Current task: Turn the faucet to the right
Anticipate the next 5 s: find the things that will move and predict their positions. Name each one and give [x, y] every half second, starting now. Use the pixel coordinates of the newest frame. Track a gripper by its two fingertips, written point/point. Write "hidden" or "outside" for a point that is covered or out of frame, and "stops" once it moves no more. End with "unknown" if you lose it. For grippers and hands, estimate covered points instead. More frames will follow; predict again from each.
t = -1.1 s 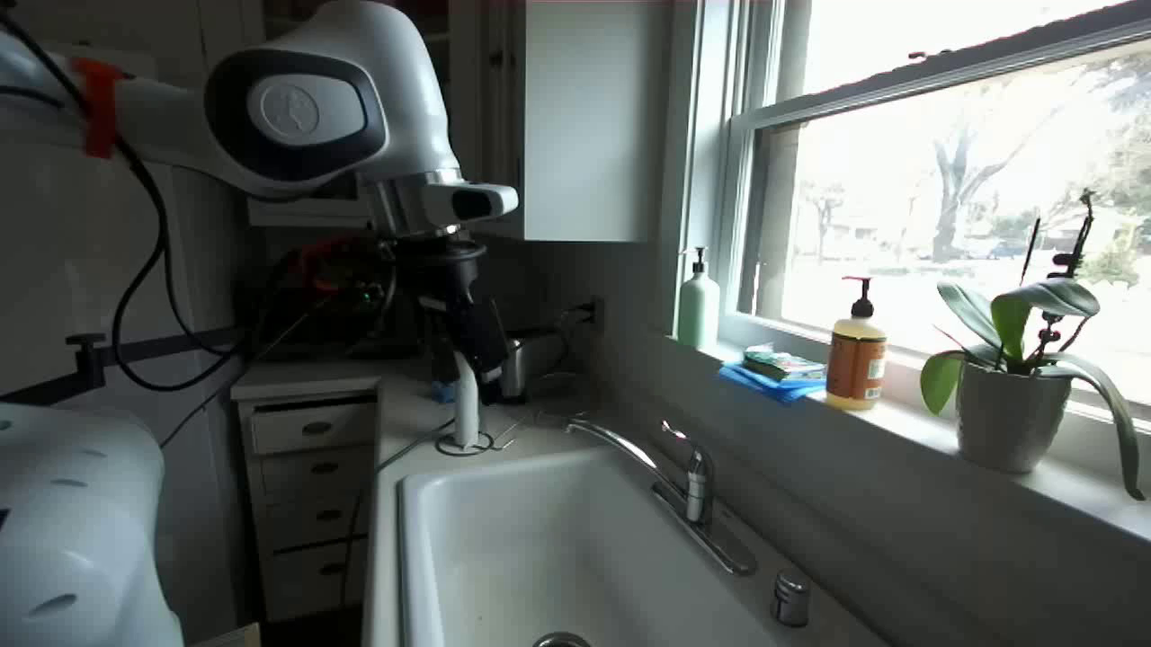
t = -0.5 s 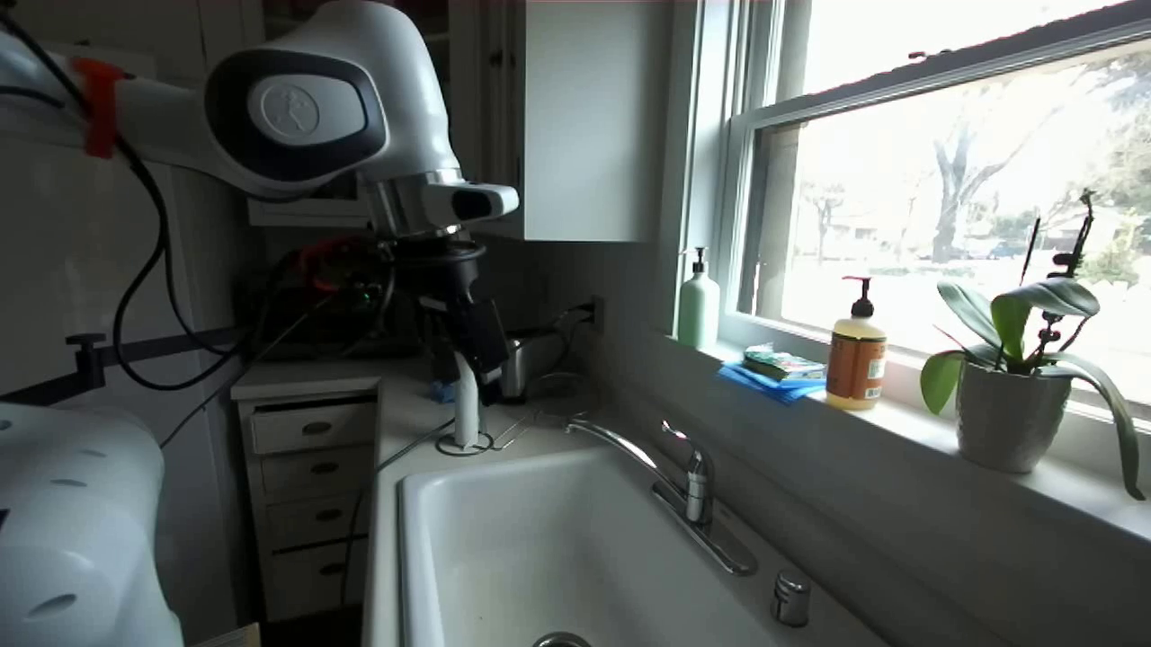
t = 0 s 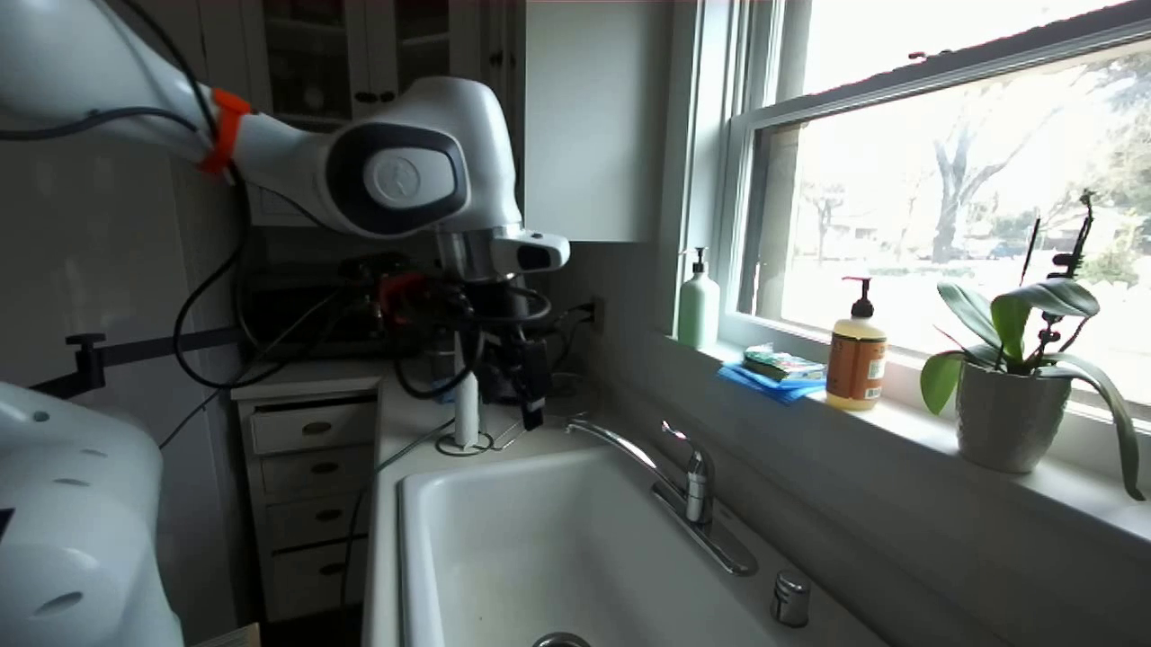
chrome faucet spout: [631, 457] [631, 457] [631, 457] [631, 457] [631, 457] [631, 457] [631, 457] [629, 461] [628, 473] [639, 489] [656, 500]
gripper: [534, 425]/[495, 401] [566, 423]/[528, 399] [591, 416]/[557, 394] [602, 424]/[578, 399] [610, 435]/[592, 408] [610, 447]/[597, 420] [602, 456]/[591, 430] [597, 463]/[585, 439] [606, 480]/[582, 460] [637, 509]/[596, 489] [677, 543]/[617, 522]

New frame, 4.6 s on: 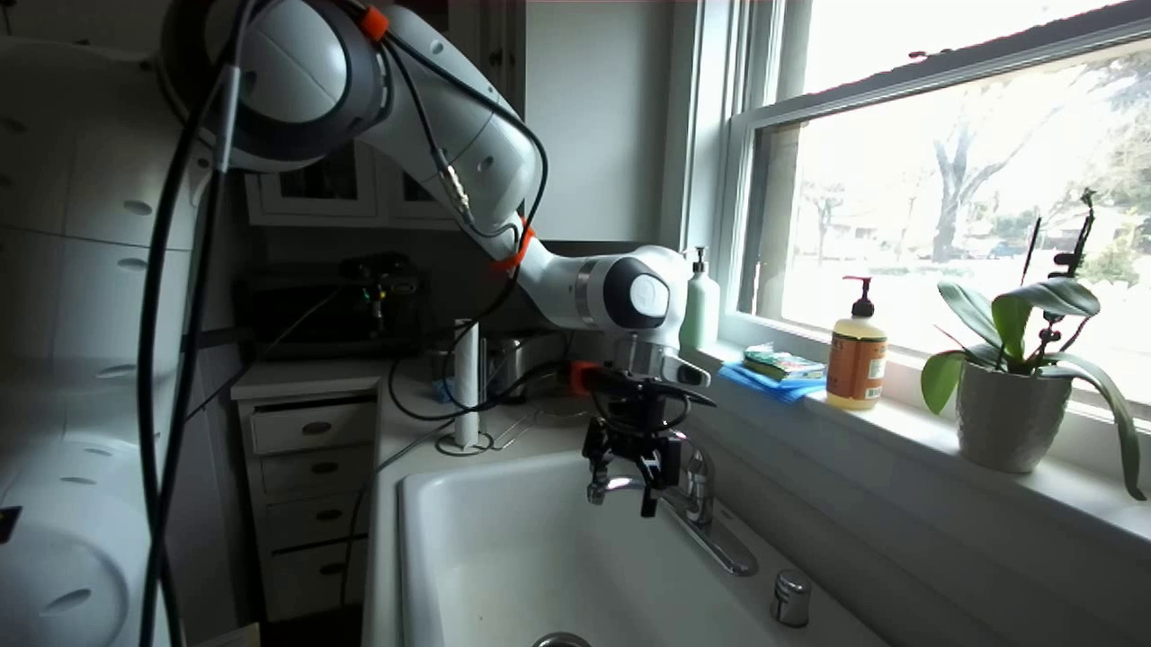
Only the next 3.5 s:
chrome faucet spout: [642, 492] [660, 502] [678, 512] [688, 516] stops
gripper: [645, 514]/[599, 494] [686, 550]/[623, 529] [723, 561]/[653, 541] [738, 562]/[666, 542] [724, 535]/[652, 518] [692, 459]/[620, 447] [682, 383]/[611, 378] [684, 358]/[613, 356]

